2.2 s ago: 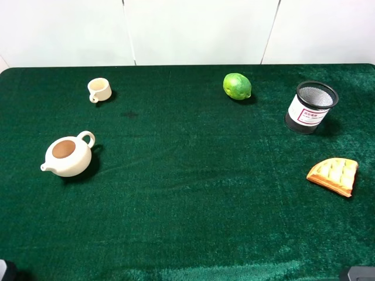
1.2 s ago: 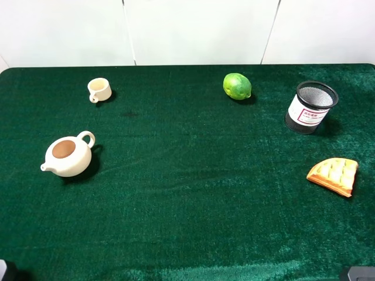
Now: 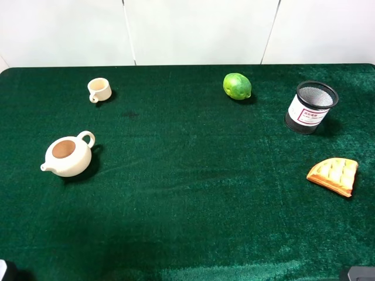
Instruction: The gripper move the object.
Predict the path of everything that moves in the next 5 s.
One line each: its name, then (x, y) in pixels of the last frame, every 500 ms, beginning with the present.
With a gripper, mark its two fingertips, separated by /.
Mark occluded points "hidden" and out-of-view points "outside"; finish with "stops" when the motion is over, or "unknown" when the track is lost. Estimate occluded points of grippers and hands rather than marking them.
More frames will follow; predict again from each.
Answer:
black robot gripper: outside (32, 60)/(36, 50) (74, 70)/(68, 57) (101, 87)/(73, 67) (116, 93)/(86, 75) (122, 99)/(91, 80) (127, 105)/(96, 85) (122, 104)/(99, 87) (116, 101)/(101, 87) (114, 100)/(101, 87) (112, 100)/(99, 87)

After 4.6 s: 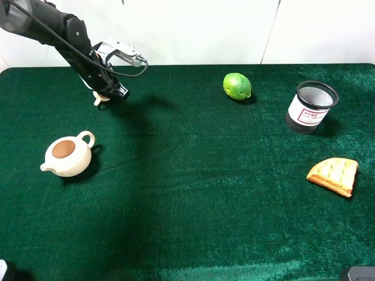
small cream cup: (103, 91) (101, 92) (104, 73) (118, 56) (171, 53) (222, 82) (240, 118) (232, 134) (229, 142) stops
black robot gripper: (114, 100)/(101, 87) (111, 100)/(99, 87) (113, 79)/(103, 66) (125, 59)/(117, 46) (176, 57)/(170, 43) (228, 85)/(223, 71) (247, 124)/(240, 108) (240, 141)/(233, 125) (238, 152)/(229, 131) (240, 158)/(226, 130) (250, 133)/(229, 100)

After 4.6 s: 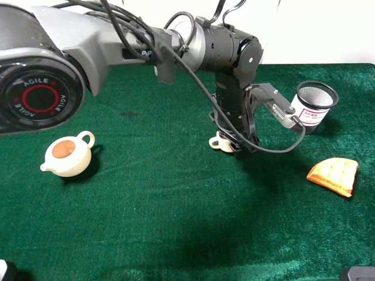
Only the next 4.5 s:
black robot gripper: (240, 159)/(225, 129) (252, 126)/(230, 93) (264, 94)/(235, 56) (263, 56)/(238, 19) (169, 97)/(158, 71) (65, 163)/(59, 146) (3, 203)/(0, 190) outside outside outside

